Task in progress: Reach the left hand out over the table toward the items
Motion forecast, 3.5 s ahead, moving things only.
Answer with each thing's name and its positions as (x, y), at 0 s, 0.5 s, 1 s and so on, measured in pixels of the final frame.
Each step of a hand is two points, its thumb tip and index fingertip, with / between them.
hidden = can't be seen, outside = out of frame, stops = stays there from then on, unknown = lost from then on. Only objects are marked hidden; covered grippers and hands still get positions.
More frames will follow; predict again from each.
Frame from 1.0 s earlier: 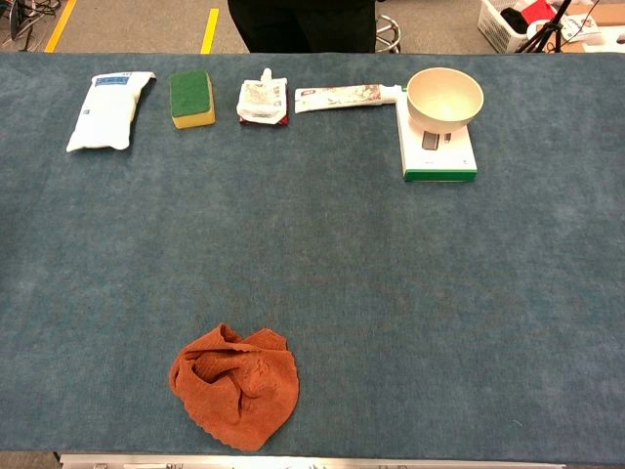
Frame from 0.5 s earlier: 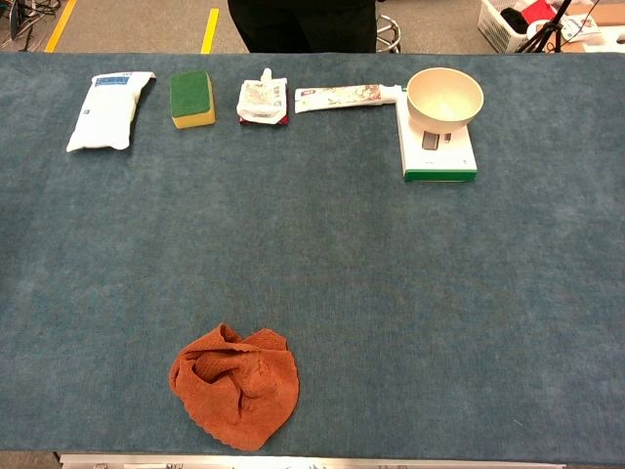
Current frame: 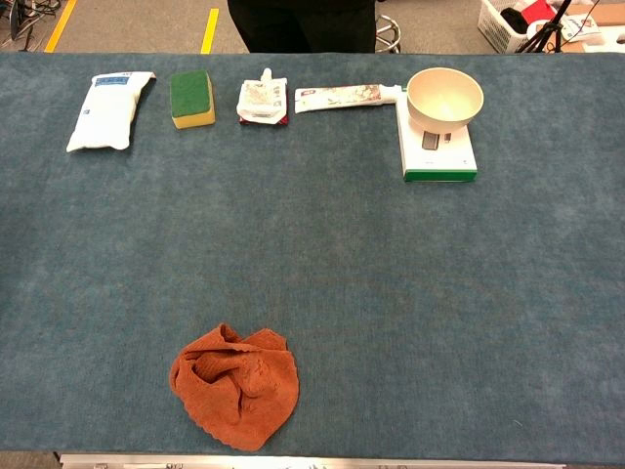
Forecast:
left robot hand: outside outside outside outside outside (8, 120)/(41, 87) (33, 116)/(107, 83) (54, 127)/(131, 93)

